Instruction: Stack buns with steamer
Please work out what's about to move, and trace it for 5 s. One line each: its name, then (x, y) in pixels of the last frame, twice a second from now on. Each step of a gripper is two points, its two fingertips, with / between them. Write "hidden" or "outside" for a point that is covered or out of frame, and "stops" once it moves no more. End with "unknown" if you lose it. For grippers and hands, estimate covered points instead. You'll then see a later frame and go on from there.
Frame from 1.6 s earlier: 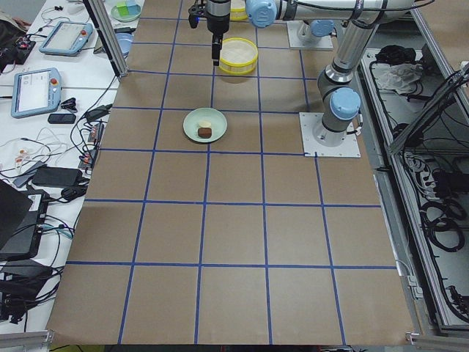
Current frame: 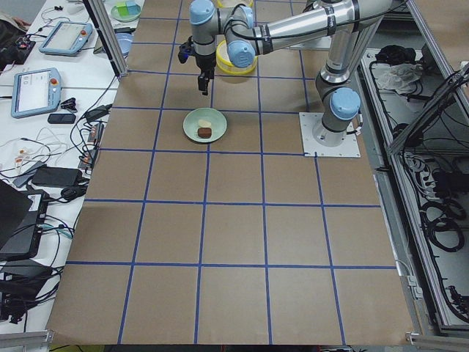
white bun: (204, 123) (204, 123) (204, 123) (204, 123) (205, 122) (208, 99) (211, 76) (213, 64) hidden hidden (237, 58)
left gripper: (204, 95)/(204, 89) (201, 105)/(201, 99) (198, 115)/(198, 109) (197, 124)/(197, 117) (202, 125)/(202, 118) (205, 102)/(205, 95) (207, 78)/(207, 72) (216, 57)/(216, 51) (227, 48)/(227, 42) (230, 56)/(230, 50) (232, 63)/(232, 57)

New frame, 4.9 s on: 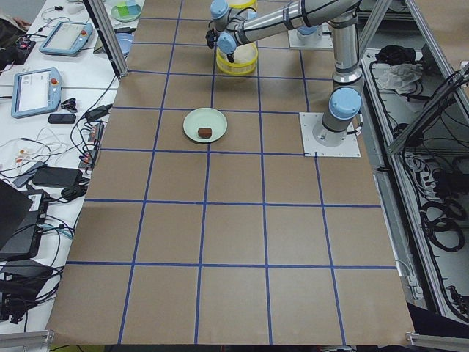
brown bun: (204, 133) (204, 133) (204, 133) (204, 133) (204, 133) (204, 133) (205, 132) (206, 130) (203, 123) (215, 92) (226, 62)
yellow steamer tier: (237, 2) (236, 11) (235, 20) (236, 29) (236, 38) (237, 43) stops
left gripper: (233, 62)/(233, 56) (222, 69)/(222, 63) (210, 75)/(210, 69) (205, 94)/(205, 88) (202, 117)/(202, 111) (201, 133)/(201, 125) (204, 136)/(203, 128) (206, 134)/(205, 126) (202, 127)/(202, 119) (213, 95)/(213, 89) (224, 64)/(224, 58)
right gripper: outside outside (237, 11)/(237, 8) (237, 17)/(237, 14) (237, 26)/(237, 23) (238, 31)/(238, 28) (238, 32)/(238, 29) (237, 32)/(237, 28) (232, 29)/(232, 24) outside outside

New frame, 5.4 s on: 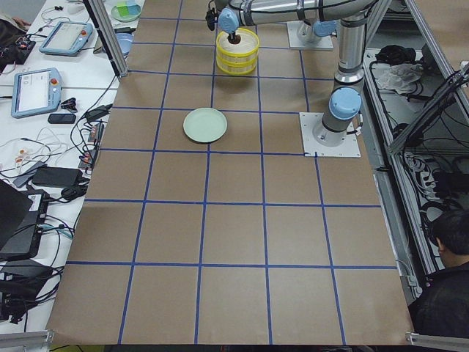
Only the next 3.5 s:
brown bun: (234, 39) (238, 43) (241, 47) stops
left gripper: (232, 41)/(232, 35) (232, 47)/(232, 41) (232, 53)/(232, 47) (225, 58)/(225, 52) (215, 62)/(215, 56) (211, 65)/(212, 59) (213, 65)/(214, 59) (215, 65)/(215, 59)

